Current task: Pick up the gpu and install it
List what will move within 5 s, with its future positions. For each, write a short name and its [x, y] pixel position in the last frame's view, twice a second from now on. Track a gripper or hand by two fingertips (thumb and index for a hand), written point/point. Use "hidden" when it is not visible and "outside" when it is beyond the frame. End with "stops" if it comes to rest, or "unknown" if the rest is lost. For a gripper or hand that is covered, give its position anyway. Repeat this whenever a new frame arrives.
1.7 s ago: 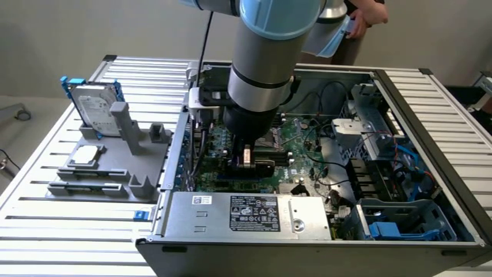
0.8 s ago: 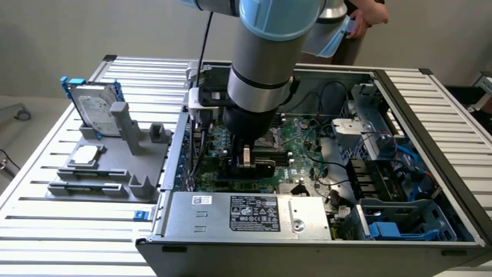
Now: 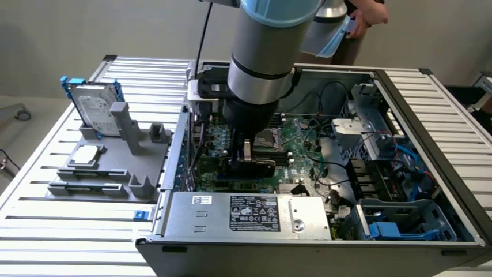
hand on the left: outside outside outside outside outside outside [327, 276]/[314, 269] [280, 197]/[275, 178] [255, 166]/[252, 147] [244, 169]/[241, 155] [245, 168]/[241, 155]
gripper: [234, 152]/[236, 170] [234, 145]/[236, 164] [234, 140]/[236, 158] [234, 136]/[236, 155] [234, 131]/[236, 149] [234, 133]/[235, 145] stops

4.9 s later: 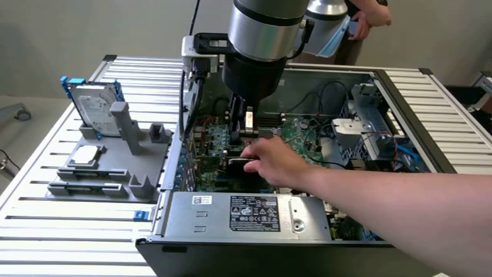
gripper: [234, 135]/[235, 143] [234, 135]/[235, 143] [234, 135]/[235, 143] [234, 135]/[235, 143] [234, 137]/[235, 141] [231, 139]/[231, 139] [219, 139]/[219, 139] [209, 141]/[209, 141] [203, 144]/[203, 145] [200, 146]/[200, 146] [198, 146]/[198, 146]

